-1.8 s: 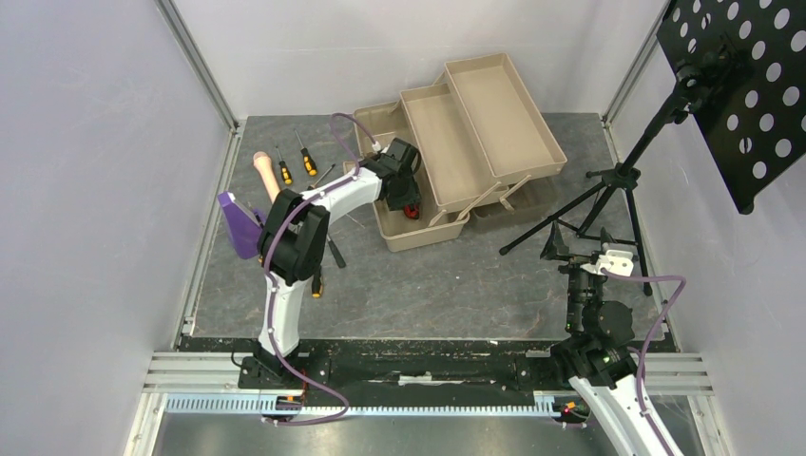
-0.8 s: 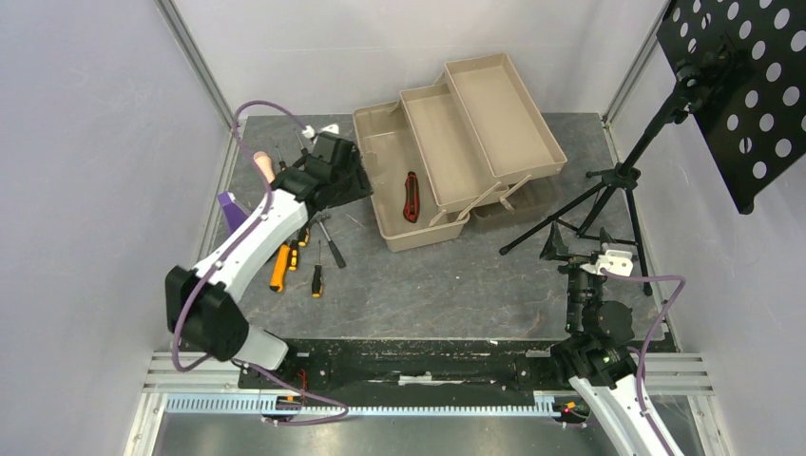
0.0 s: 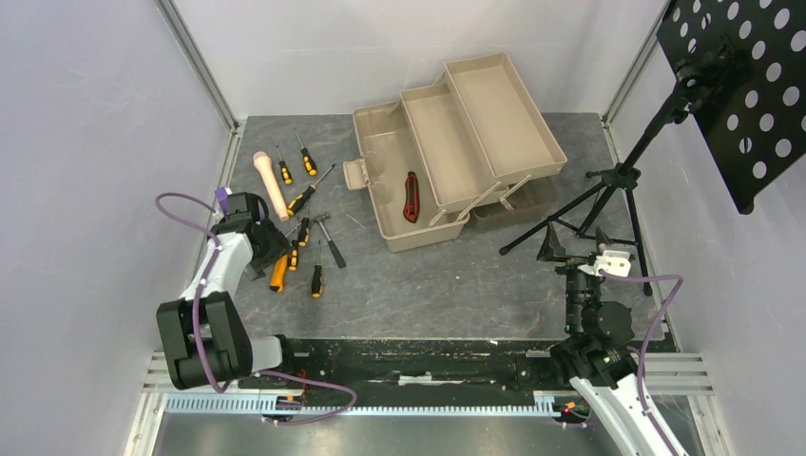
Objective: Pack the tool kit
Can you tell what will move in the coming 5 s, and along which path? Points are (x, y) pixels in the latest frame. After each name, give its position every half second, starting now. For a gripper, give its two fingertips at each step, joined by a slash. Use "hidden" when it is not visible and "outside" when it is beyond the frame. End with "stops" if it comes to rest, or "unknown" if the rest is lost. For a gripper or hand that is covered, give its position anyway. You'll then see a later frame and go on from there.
orange utility knife: (280, 267) (285, 270) (288, 271) (289, 271) (291, 271) (300, 257) (344, 207) (392, 185) (398, 198) (396, 203) (395, 204)
robot's left gripper: (265, 273)/(287, 256) (282, 285)/(301, 270) (287, 288)/(303, 274) (280, 282)/(294, 270) (289, 282)/(298, 274) (294, 275)/(302, 268) (341, 210)/(349, 204) (394, 190)/(404, 187) (391, 209)/(400, 208) (387, 203)/(405, 201) (359, 194)/(386, 189)

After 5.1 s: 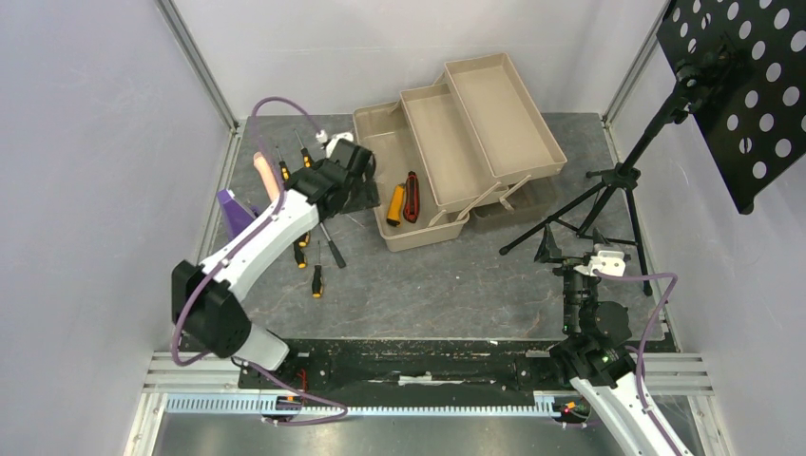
small claw hammer: (330, 239) (330, 239) (330, 239) (335, 237) (341, 222) (388, 181) (436, 161) (449, 162) stops
robot's left gripper: (343, 205)/(371, 200) (319, 234)/(336, 227) (318, 236)/(329, 229) (329, 224)/(329, 224) (332, 207)/(332, 207) (383, 156)/(383, 156) (442, 141)/(442, 141) (447, 142)/(452, 139) (425, 143)/(447, 135) (349, 172)/(384, 167) (299, 255)/(332, 245)

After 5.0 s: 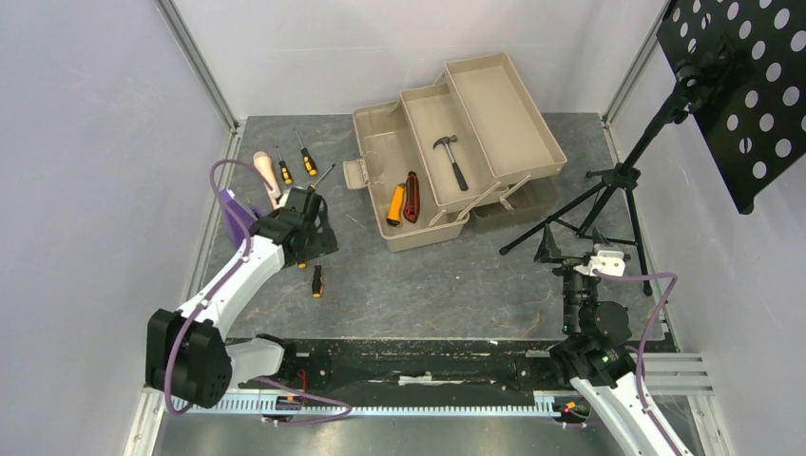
black and yellow screwdriver: (317, 275) (317, 275) (332, 265) (355, 236) (389, 218) (413, 220) (417, 214) (414, 210) (467, 132) hidden hidden
robot's left gripper: (297, 260)/(330, 249) (308, 284)/(333, 274) (328, 280)/(335, 277) (357, 244)/(363, 241) (393, 227)/(397, 226) (417, 230)/(421, 230) (423, 226)/(427, 226) (417, 224)/(424, 224) (326, 208)/(356, 199) (279, 241)/(313, 229) (279, 243)/(313, 232)
robot's right gripper: (546, 224)/(590, 225) (546, 224)/(590, 225) (546, 224)/(590, 225) (533, 218)/(577, 210) (456, 221)/(480, 199) (419, 220)/(430, 206) (410, 212)/(414, 208) (411, 204)/(411, 203) (465, 122)/(466, 122) (511, 114)/(512, 114) (504, 122)/(530, 111)

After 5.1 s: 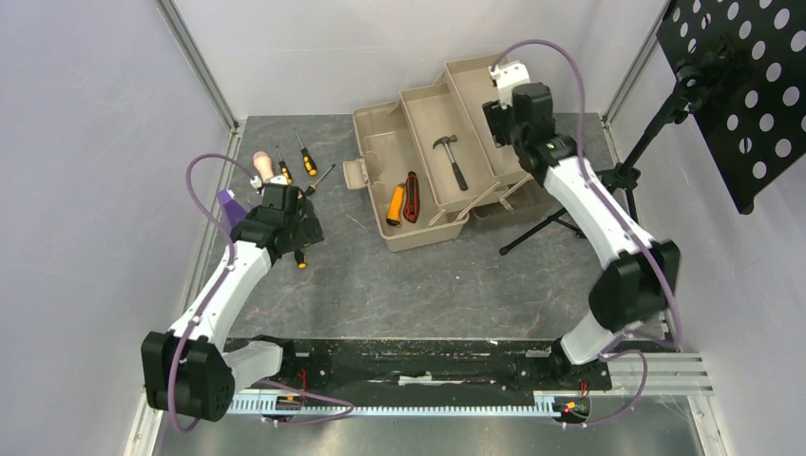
black and yellow screwdriver: (297, 248) (297, 248) (297, 248) (301, 248) (303, 243) (329, 225) (366, 211) (396, 206) (397, 205) (458, 149) hidden
robot's left gripper: (280, 246)/(314, 235) (280, 258)/(308, 248) (288, 267)/(312, 259) (301, 263)/(308, 260) (301, 266)/(309, 263) (325, 239)/(331, 236) (386, 234)/(391, 233) (404, 235)/(409, 235) (402, 233)/(407, 234) (332, 224)/(367, 224) (280, 247)/(316, 238)
robot's right gripper: (504, 125)/(534, 114) (493, 160)/(523, 149) (492, 162)/(525, 149) (493, 162)/(526, 149) (490, 167)/(522, 154) (447, 190)/(466, 177) (407, 210)/(420, 199) (393, 208)/(401, 200) (393, 204)/(393, 204) (452, 140)/(453, 140) (502, 115)/(504, 115)

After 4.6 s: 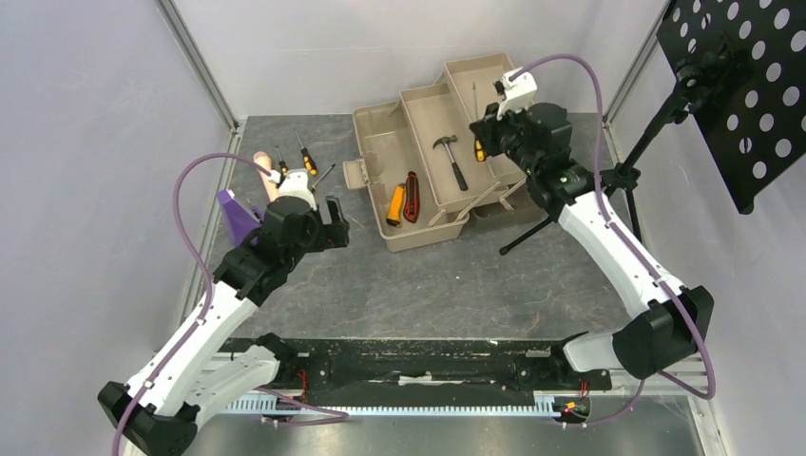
black and yellow screwdriver: (479, 130) hidden hidden (506, 136) stops
black and yellow screwdriver: hidden hidden hidden (305, 227) (305, 227) (308, 226) (316, 224) (329, 220) (369, 211) (388, 206) (408, 201)
robot's left gripper: (309, 227)/(346, 224) (280, 251)/(315, 242) (281, 254)/(315, 245) (286, 254)/(320, 243) (295, 237)/(324, 229) (301, 242)/(321, 236) (319, 240)/(326, 238) (328, 235)/(335, 232) (376, 228)/(382, 227) (410, 225)/(415, 225) (415, 223)/(420, 224)
robot's right gripper: (476, 123)/(479, 122) (502, 126)/(505, 125) (494, 125)/(520, 114) (501, 151)/(537, 140) (504, 162)/(543, 150) (508, 160)/(549, 149) (507, 160)/(548, 150) (489, 164)/(523, 150) (438, 186)/(458, 168) (409, 195)/(420, 185) (403, 192)/(404, 192)

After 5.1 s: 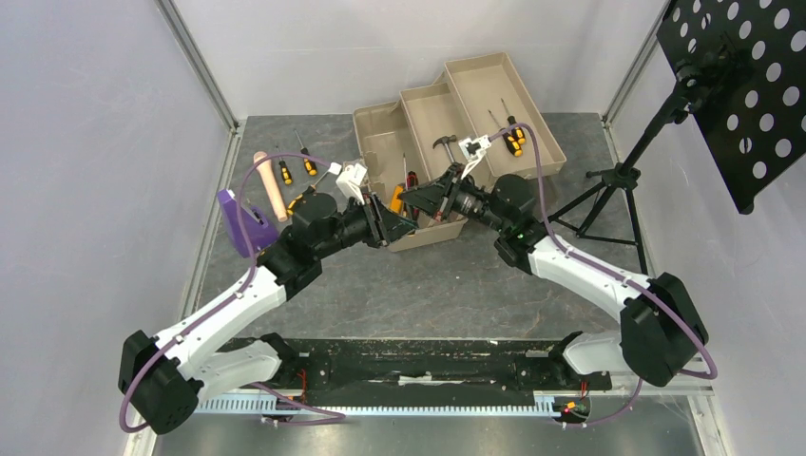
black and yellow screwdriver: (409, 199) (458, 152) (493, 126) (494, 132) (496, 138) stops
black and yellow screwdriver: (275, 246) hidden hidden hidden hidden (275, 246) (277, 248) (294, 259) (305, 257) stops
robot's left gripper: (410, 222)/(416, 223) (327, 217)/(361, 213) (284, 243)/(319, 235) (282, 246)/(317, 239) (271, 252)/(305, 242) (268, 238)/(301, 232) (276, 242)/(308, 237) (290, 252)/(314, 245) (302, 252)/(307, 250) (309, 243)/(317, 239) (301, 264)/(317, 256)
robot's right gripper: (403, 191)/(403, 191) (465, 133)/(467, 132) (495, 122)/(497, 120) (486, 135)/(508, 124) (489, 153)/(527, 138) (489, 161)/(530, 144) stops

